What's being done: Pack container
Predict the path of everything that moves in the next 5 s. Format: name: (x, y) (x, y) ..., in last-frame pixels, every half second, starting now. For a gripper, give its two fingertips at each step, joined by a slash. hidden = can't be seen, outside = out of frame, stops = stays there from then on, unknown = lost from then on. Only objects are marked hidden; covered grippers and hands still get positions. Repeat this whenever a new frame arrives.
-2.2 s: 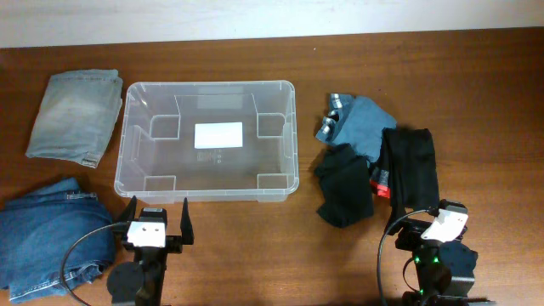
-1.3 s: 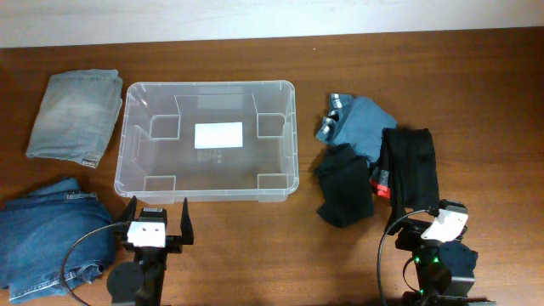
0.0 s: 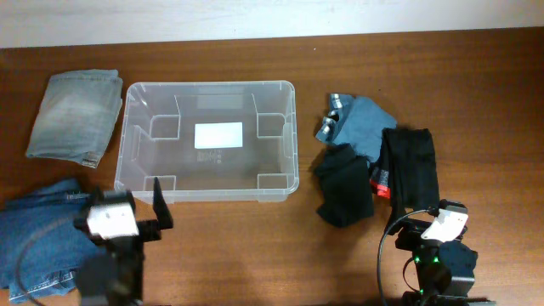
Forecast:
dark blue folded jeans: (54, 238) (54, 238) (54, 238) (54, 238) (54, 238) (57, 237) (69, 232) (76, 226) (66, 213) (86, 192) (149, 157)
clear plastic bin: (207, 140) (207, 140) (207, 140) (207, 140) (207, 140) (207, 140) (207, 140) (209, 140) (218, 139) (224, 139) (224, 139)
robot's left gripper: (97, 185)/(153, 177) (99, 110)/(153, 107) outside/(28, 169) outside/(14, 205) outside outside/(9, 244) (10, 259)/(16, 234) (47, 227)/(53, 213) (62, 215)/(62, 214) outside (72, 70)/(74, 69)

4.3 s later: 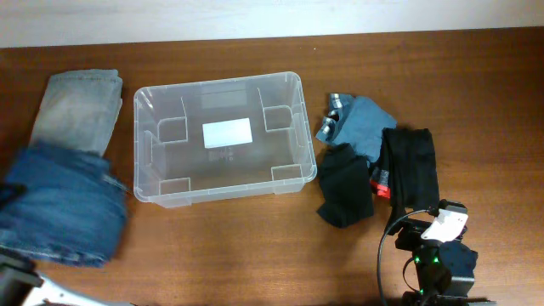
dark blue folded jeans: (60, 206) (124, 171) (187, 137) (250, 102) (244, 121) (237, 140) (235, 147) stops
robot's left gripper: (25, 189)/(25, 187) (22, 105)/(24, 103) (170, 41)/(173, 39) (247, 70)/(250, 68) (235, 106)/(238, 104) (196, 144)/(211, 134) (137, 115)/(172, 99) outside/(32, 106) (11, 181)/(27, 147) (28, 162)/(40, 133) (42, 153)/(50, 131)

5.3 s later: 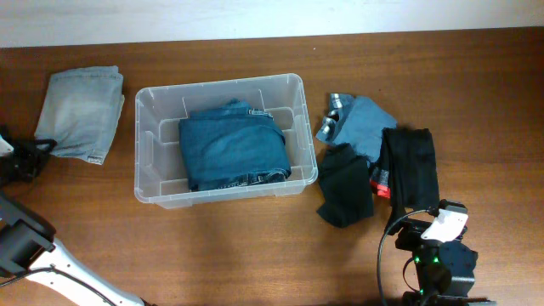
light blue folded jeans: (81, 114) (90, 111) (42, 110) (62, 114) (82, 117) (82, 128) (76, 123) (168, 90) (265, 83) (272, 83) (277, 94)
robot's left gripper: (54, 145)/(55, 141) (59, 129)/(59, 128) (23, 57)/(24, 56) (82, 48)/(84, 47) (39, 67)/(41, 65) outside/(2, 101) outside (119, 27)/(121, 28) (255, 40)/(257, 41) (260, 20)/(263, 21) (268, 46)/(271, 46)

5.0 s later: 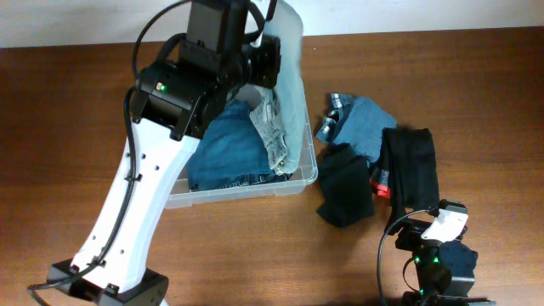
light blue folded jeans: (277, 94) (248, 115) (230, 142) (223, 147) (217, 151) (216, 152) (215, 153) (213, 154) (212, 155) (207, 148) (205, 146)
robot's left gripper: (268, 46)/(271, 46) (206, 81)/(210, 82) (206, 93)/(209, 95) (237, 134)/(239, 136) (228, 139)/(251, 162) (223, 130)/(224, 131) (222, 172)/(222, 172) (211, 131)/(216, 132) (226, 190)/(231, 192) (221, 181)/(226, 182) (198, 135)/(206, 136)

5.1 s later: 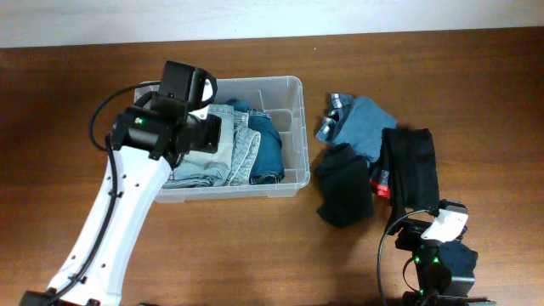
black garment with red waistband: (408, 169) (408, 169) (408, 169) (408, 169) (408, 169) (408, 169) (408, 169) (408, 169) (408, 169) (410, 164) (325, 88)
robot's left gripper: (198, 129)/(206, 130) (209, 121)/(216, 122) (198, 130)/(208, 131) (110, 72)/(151, 71) (41, 111)/(103, 95) stops
robot's right gripper: (397, 199)/(439, 207) (397, 199)/(439, 207) (397, 199)/(439, 207) (397, 199)/(439, 207) (397, 198)/(439, 207) (384, 187)/(424, 186) (390, 107)/(431, 114) (434, 136)/(461, 154) (404, 153)/(422, 165) (411, 151)/(411, 151) (316, 78)/(317, 78)

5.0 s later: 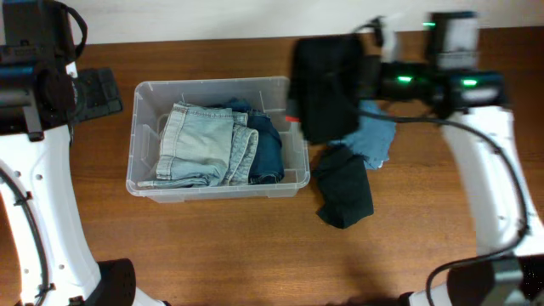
black garment with red waistband: (325, 88) (286, 115) (271, 123) (268, 129) stops
blue garment with patterned waistband: (357, 128) (357, 128) (357, 128) (357, 128) (357, 128) (357, 128) (357, 128) (347, 125) (355, 114) (357, 112) (349, 111)
robot's right gripper: (316, 78)/(317, 78) (261, 109)/(262, 110) (269, 103)/(288, 101) (276, 108)/(277, 108) (260, 128)/(281, 122) (373, 54)/(413, 65) (378, 123)/(403, 140) (355, 128)/(365, 133) (372, 64)/(373, 64) (361, 71)/(394, 77) (364, 111)/(387, 117)

